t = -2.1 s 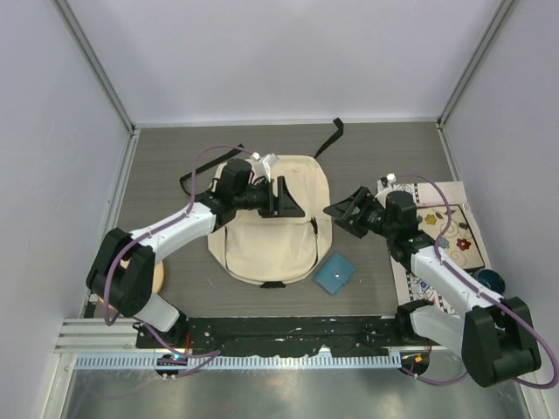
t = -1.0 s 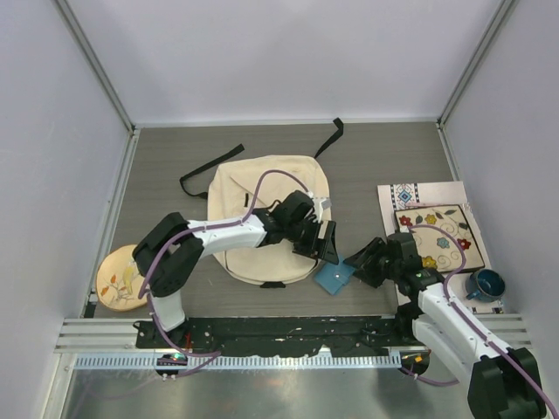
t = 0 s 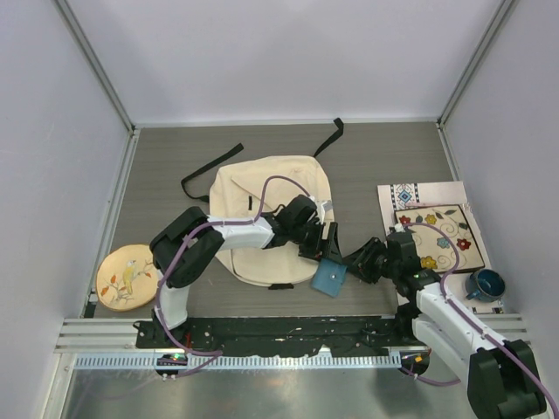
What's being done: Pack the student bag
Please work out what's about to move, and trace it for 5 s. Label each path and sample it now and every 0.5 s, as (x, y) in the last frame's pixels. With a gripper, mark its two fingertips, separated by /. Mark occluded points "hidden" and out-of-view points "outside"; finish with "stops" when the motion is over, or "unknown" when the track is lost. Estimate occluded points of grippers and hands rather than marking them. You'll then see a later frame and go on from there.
blue wallet: (329, 278) (326, 278) (327, 280) (317, 257) (315, 242) (320, 235) (325, 235) stops
robot's left gripper: (325, 262)/(342, 263) (326, 262)/(339, 263) (332, 264)/(333, 264) (319, 241)/(320, 241) (319, 224)/(320, 224) (323, 217)/(325, 216) (297, 217)/(320, 215) (261, 184)/(288, 189) (261, 203)/(287, 202) (267, 206)/(290, 204) (274, 205)/(274, 205)
robot's right gripper: (340, 261)/(346, 268) (342, 266)/(342, 266) (342, 267)/(343, 268) (338, 249)/(349, 260) (325, 241)/(333, 250) (324, 234)/(326, 237) (327, 235)/(328, 236) (333, 236)/(334, 238) stops

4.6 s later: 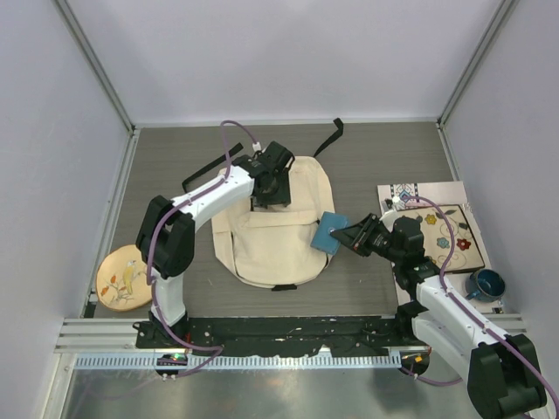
cream backpack: (273, 222) (273, 222) (276, 220) (277, 220) (277, 218) (279, 215) (281, 212) (284, 209) stops
blue wallet: (328, 233) (328, 231) (302, 232) (290, 224) (287, 215) (292, 205) (295, 199) hidden hidden hidden hidden
robot's left gripper: (269, 207)/(286, 205) (275, 204)/(275, 204) (280, 194)/(280, 194) (277, 192)/(277, 192) (277, 192)/(277, 192) (279, 189)/(279, 189) (283, 185)/(283, 185) (281, 187)/(281, 187) (267, 191)/(279, 187) (250, 193)/(273, 184) (234, 224)/(258, 211)
robot's right gripper: (332, 234)/(334, 235) (331, 232)/(333, 234) (307, 234)/(308, 236) (290, 217)/(291, 219) (292, 215)/(292, 217) (295, 202)/(296, 205) (298, 190)/(299, 192) (285, 184)/(286, 186) (277, 184)/(281, 189) (291, 191)/(306, 201) (318, 200)/(332, 207)

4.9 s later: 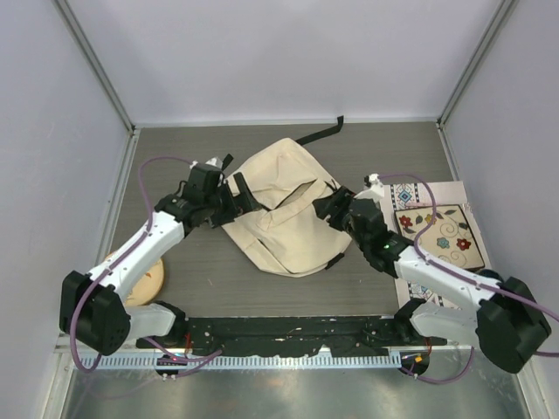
cream backpack: (286, 208) (288, 208) (289, 208) (289, 207) (289, 207) (289, 207) (289, 207) (286, 208) (282, 209) (277, 210) (274, 212)
robot's left gripper: (234, 219)/(260, 206) (243, 227)/(263, 211) (251, 223)/(262, 212) (255, 218)/(256, 217) (256, 215)/(256, 215) (256, 214)/(256, 214) (254, 214)/(254, 214) (249, 213)/(249, 213) (243, 213)/(243, 213) (235, 213)/(235, 213) (231, 214)/(231, 214)
robot's right gripper: (315, 202)/(329, 209) (308, 198)/(325, 200) (287, 194)/(302, 191) (267, 203)/(279, 198) (258, 212)/(270, 203) (267, 209)/(273, 204) (272, 204)/(272, 204) (283, 195)/(283, 195) (300, 186)/(300, 186) (310, 183)/(311, 183) (316, 187)/(316, 187)

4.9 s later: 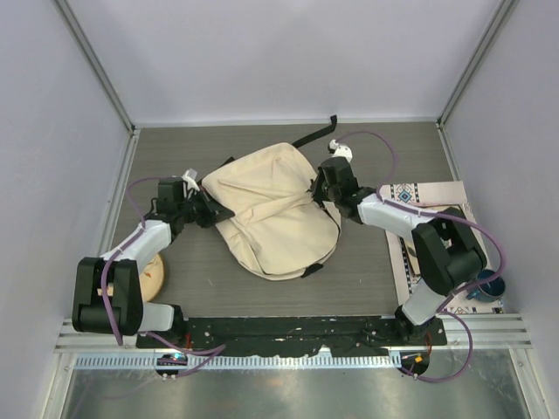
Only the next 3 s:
robot's left gripper: (231, 214)/(231, 214) (233, 212)/(233, 212) (215, 203)/(231, 190) (184, 202)/(209, 189) (217, 226)/(237, 212) (218, 217)/(242, 206) (178, 213)/(206, 201)
robot's right gripper: (316, 186)/(316, 186) (320, 194)/(320, 194) (321, 205)/(330, 207) (341, 186)/(363, 194) (314, 198)/(332, 208) (323, 191)/(342, 201) (377, 202)/(405, 212)

